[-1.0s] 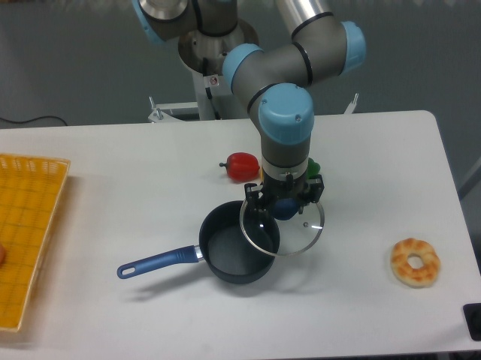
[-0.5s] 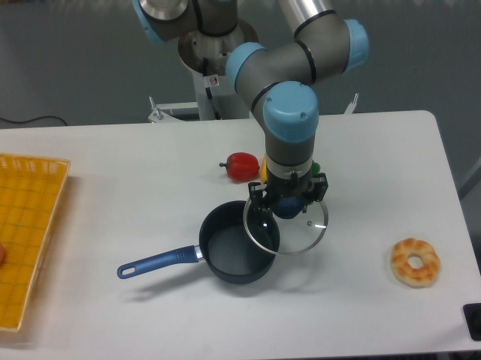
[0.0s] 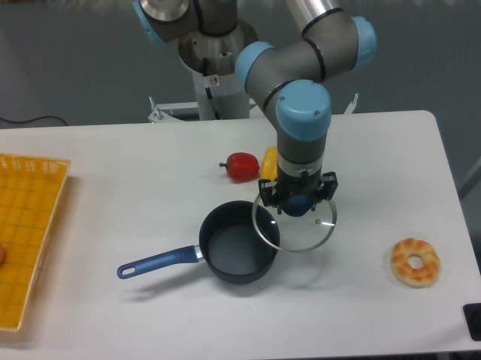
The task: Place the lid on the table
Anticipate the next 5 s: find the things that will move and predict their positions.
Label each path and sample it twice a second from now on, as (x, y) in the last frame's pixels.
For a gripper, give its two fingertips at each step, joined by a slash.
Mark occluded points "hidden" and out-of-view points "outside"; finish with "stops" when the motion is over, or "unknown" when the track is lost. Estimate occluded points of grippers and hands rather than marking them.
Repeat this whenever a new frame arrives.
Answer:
glass lid with blue knob: (294, 219) (308, 216) (328, 215) (349, 215) (368, 219) (368, 227) (360, 233) (354, 236) (349, 240) (344, 242) (342, 242)
gripper: (306, 208)/(284, 211) (319, 207)/(297, 208) (342, 204)/(320, 204) (361, 205)/(339, 205) (382, 214)/(360, 212) (381, 223)/(360, 221) (373, 228)/(352, 226) (365, 234)/(344, 231) (361, 237)/(340, 234) (357, 239)/(336, 235) (355, 240)/(333, 237)

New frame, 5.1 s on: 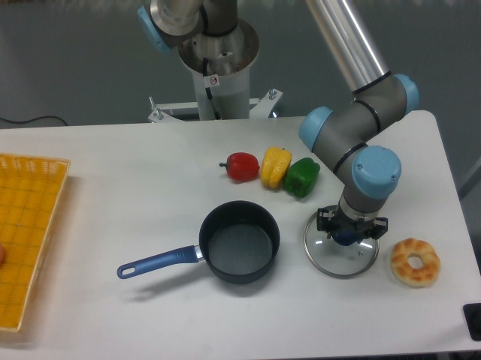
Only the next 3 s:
gripper: (354, 239)/(333, 236) (356, 239)/(331, 236) (362, 240)/(327, 234) (367, 238)/(326, 231) (375, 232)/(332, 225) (386, 217)/(344, 202) (393, 215)/(357, 190)

